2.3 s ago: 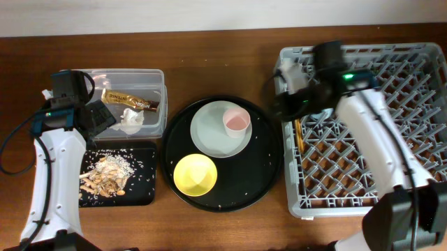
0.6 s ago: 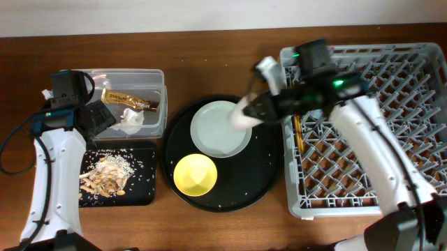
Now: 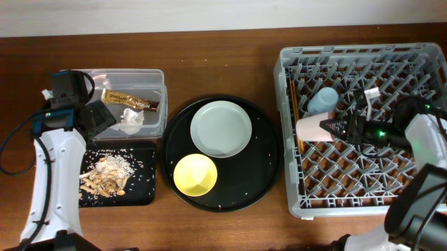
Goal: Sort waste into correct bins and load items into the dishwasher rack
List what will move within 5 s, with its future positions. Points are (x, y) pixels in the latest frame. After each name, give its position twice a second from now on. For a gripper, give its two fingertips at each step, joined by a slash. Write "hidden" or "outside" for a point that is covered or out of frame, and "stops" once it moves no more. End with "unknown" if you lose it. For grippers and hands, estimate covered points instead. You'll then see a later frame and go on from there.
pink cup: (315, 128) (314, 116) (325, 130) (324, 133) (323, 136) (324, 135) (325, 135) (326, 136) stops
robot's right gripper: (321, 123)/(321, 123) (319, 123)/(319, 123) (338, 141)/(338, 141) (324, 116)/(330, 116) (333, 134)/(334, 134) (280, 114)/(307, 110) (282, 121)/(290, 119) (290, 130)/(291, 130) (255, 118)/(268, 115) (180, 176)/(192, 165) (174, 190)/(185, 178)

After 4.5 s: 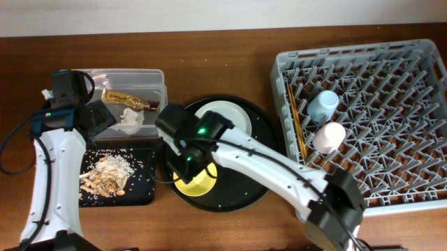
yellow bowl: (195, 175) (195, 175) (195, 175) (198, 174) (258, 126) (318, 78) (341, 65) (356, 74) (362, 83) (363, 84) (363, 87)
robot's right gripper: (180, 176)/(192, 165) (174, 190)/(185, 178) (170, 196)/(180, 184) (185, 189)/(185, 189) (210, 97)/(210, 97) (344, 42)/(344, 42) (339, 61)/(339, 61) (362, 77)/(363, 79) (392, 89)/(394, 92) (371, 56)/(372, 56) (353, 85)/(354, 86)

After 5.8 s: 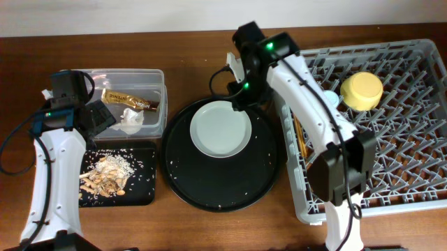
pale grey plate: (221, 129) (221, 129) (228, 119) (318, 102) (312, 107) (310, 107) stops
robot's right gripper: (235, 109)/(244, 106) (246, 127)/(252, 126) (257, 104)/(257, 104) (346, 76)/(346, 76) (332, 83)/(332, 83) (294, 93)/(323, 76) (246, 96)/(275, 79) (246, 96)/(274, 79) (246, 96)/(274, 79) (272, 85)/(311, 57) (328, 177)/(378, 154)

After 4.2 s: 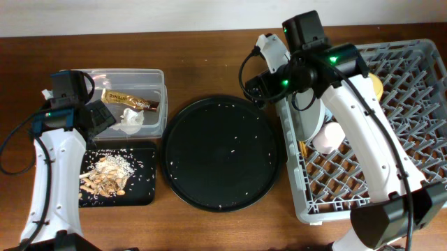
robot's left gripper: (67, 140)/(101, 119) (67, 140)/(101, 119) (67, 139)/(100, 119) (67, 139)/(100, 119) (67, 139)/(100, 119) (67, 139)/(100, 119) (51, 133)/(88, 108) (49, 166)/(92, 141) (95, 155)/(129, 143) (109, 160)/(141, 152) (103, 164)/(138, 156)
robot's right gripper: (246, 94)/(274, 76) (327, 140)/(380, 103) (313, 157)/(359, 138) (297, 155)/(334, 143) (295, 159)/(330, 148) stops

